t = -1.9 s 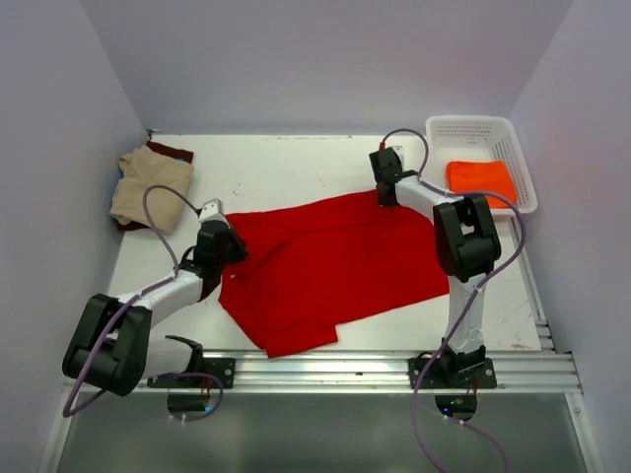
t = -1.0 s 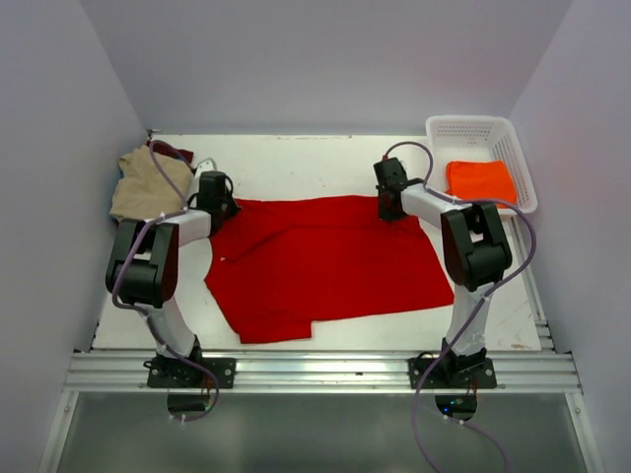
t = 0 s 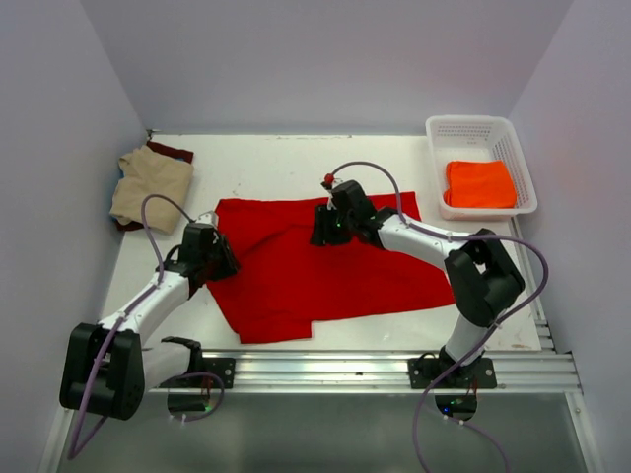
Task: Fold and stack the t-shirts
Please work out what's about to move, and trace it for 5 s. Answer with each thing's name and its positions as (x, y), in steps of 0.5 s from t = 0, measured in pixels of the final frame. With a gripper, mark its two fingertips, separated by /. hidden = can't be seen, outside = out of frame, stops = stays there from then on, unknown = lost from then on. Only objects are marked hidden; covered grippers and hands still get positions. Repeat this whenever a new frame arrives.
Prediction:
robot's left gripper: (232, 269)/(239, 266) (234, 265)/(236, 264) (234, 246)/(235, 246) (233, 237)/(234, 237) (232, 228)/(233, 227) (232, 228)/(232, 228) (234, 227)/(234, 227) (233, 259)/(233, 259) (232, 260)/(232, 260) (231, 244)/(231, 244) (238, 246)/(238, 246)
robot's right gripper: (311, 242)/(323, 240) (308, 252)/(317, 251) (285, 252)/(294, 250) (259, 247)/(267, 245) (247, 246)/(257, 243) stops

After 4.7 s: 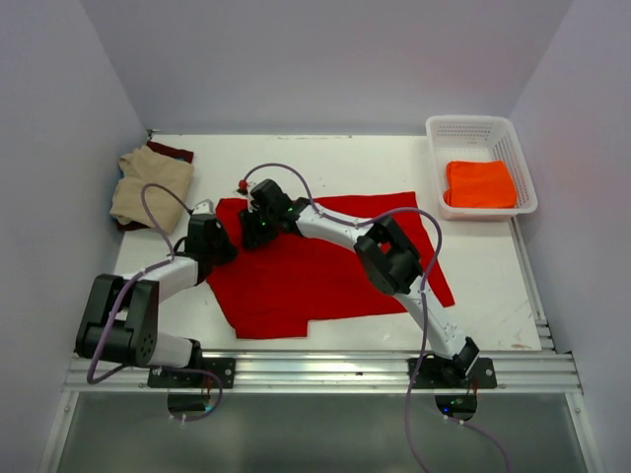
robot's left gripper: (234, 249)/(234, 249) (235, 237)/(235, 237) (232, 221)/(232, 221) (232, 225)/(232, 225) (230, 225)/(230, 225) (229, 232)/(229, 232) (229, 235)/(229, 235) (230, 238)/(230, 238) (235, 244)/(235, 244) (243, 245)/(244, 245) (242, 247)/(247, 245)
robot's right gripper: (245, 246)/(254, 242) (246, 247)/(255, 243) (246, 247)/(255, 243) (253, 243)/(254, 243) (255, 243)/(255, 243) (269, 242)/(269, 242) (275, 238)/(275, 238) (289, 241)/(289, 241) (292, 255)/(306, 246) (295, 260)/(308, 252) (295, 260)/(307, 252)

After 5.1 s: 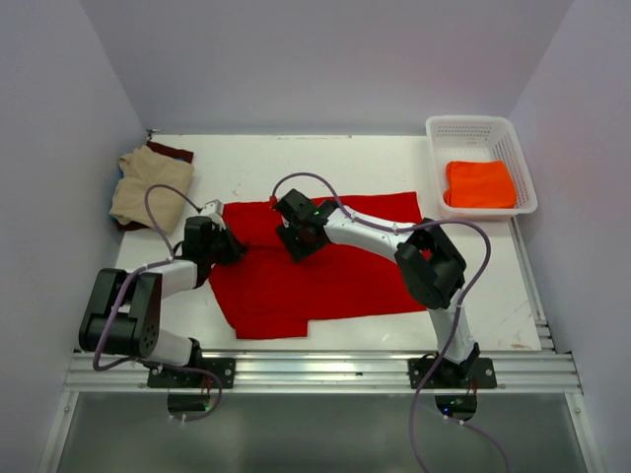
robot's left gripper: (246, 248)/(246, 248) (242, 225)/(242, 225) (243, 257)/(243, 257) (239, 265)/(239, 265) (240, 266)/(240, 266) (242, 264)/(244, 263) (238, 264)/(248, 257) (243, 256)/(245, 254) (243, 250)/(243, 250) stops
robot's right gripper: (296, 259)/(307, 253) (296, 257)/(306, 251) (298, 259)/(308, 252) (284, 253)/(296, 246) (274, 254)/(283, 249) (274, 255)/(283, 250) (274, 255)/(283, 250) (276, 256)/(282, 252) (278, 267)/(290, 260) (270, 262)/(281, 256) (276, 257)/(277, 256)

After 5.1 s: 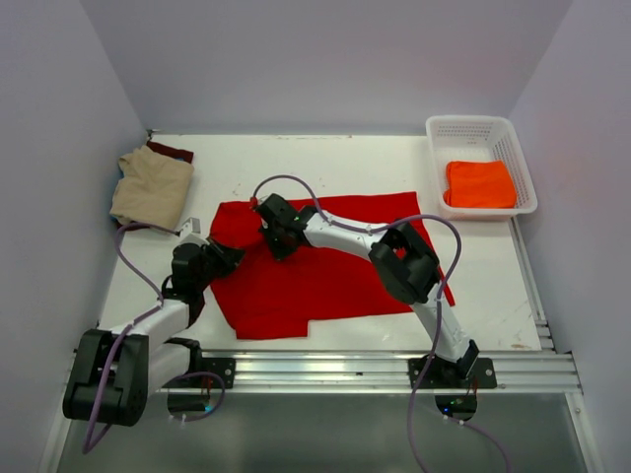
red t-shirt: (324, 262) (324, 262) (324, 263) (324, 263) (324, 263) (324, 264) (324, 262) (321, 253) (316, 222) (314, 214) (314, 215)
robot's left gripper: (243, 251)/(243, 251) (235, 242)/(235, 242) (230, 245)/(230, 245) (237, 270)/(237, 270) (224, 271)/(240, 259) (244, 236)/(244, 236) (247, 231)/(247, 231) (246, 216)/(246, 216) (243, 181)/(243, 181) (230, 169)/(234, 165) (230, 227)/(242, 222)
robot's right gripper: (277, 256)/(277, 256) (282, 243)/(282, 243) (293, 244)/(293, 244) (297, 249)/(297, 249) (293, 261)/(319, 244) (377, 222)/(377, 222) (397, 212)/(397, 212) (398, 209)/(398, 209) (393, 185)/(393, 185) (388, 184)/(403, 186) (376, 200)/(408, 204)

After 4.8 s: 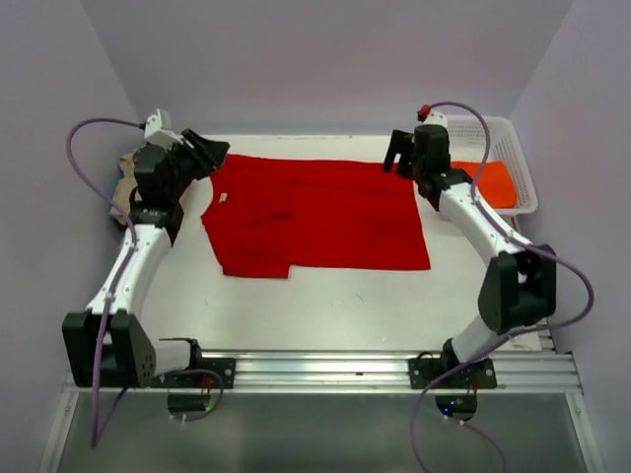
robot's left gripper: (216, 150)/(227, 145) (223, 264)/(235, 257) (214, 273)/(226, 265) (222, 274)/(233, 266) (234, 258)/(234, 258) (237, 233)/(237, 233) (247, 217)/(247, 217) (248, 201)/(251, 197) (248, 202)/(251, 198) (248, 203)/(251, 199) (246, 207)/(249, 202)
robot's right gripper: (386, 161)/(414, 166) (385, 239)/(417, 243) (386, 241)/(419, 245) (386, 252)/(418, 256) (391, 255)/(407, 257) (375, 262)/(395, 264) (371, 262)/(394, 263) (401, 252)/(434, 261) (413, 263)/(439, 277) (425, 266)/(434, 271) (421, 261)/(431, 267)

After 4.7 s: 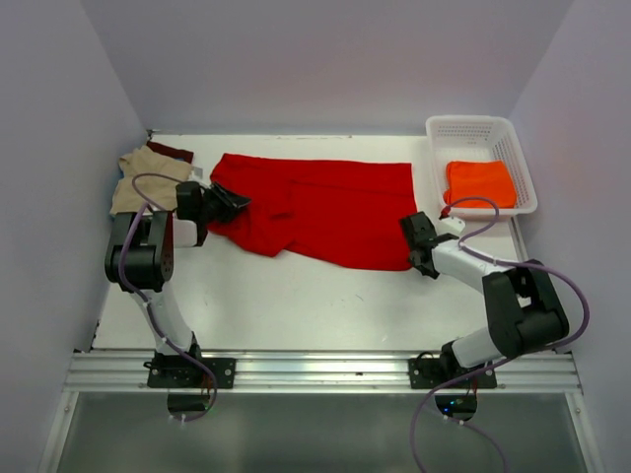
robot's right gripper: (422, 261)/(434, 268) (420, 261)/(430, 267) (416, 255)/(426, 261) (418, 247)/(418, 247) (416, 249)/(429, 254) (418, 251)/(430, 256) (418, 255)/(436, 264) (420, 265)/(435, 274) (419, 256)/(430, 263) (421, 258)/(434, 265) (422, 263)/(428, 266)

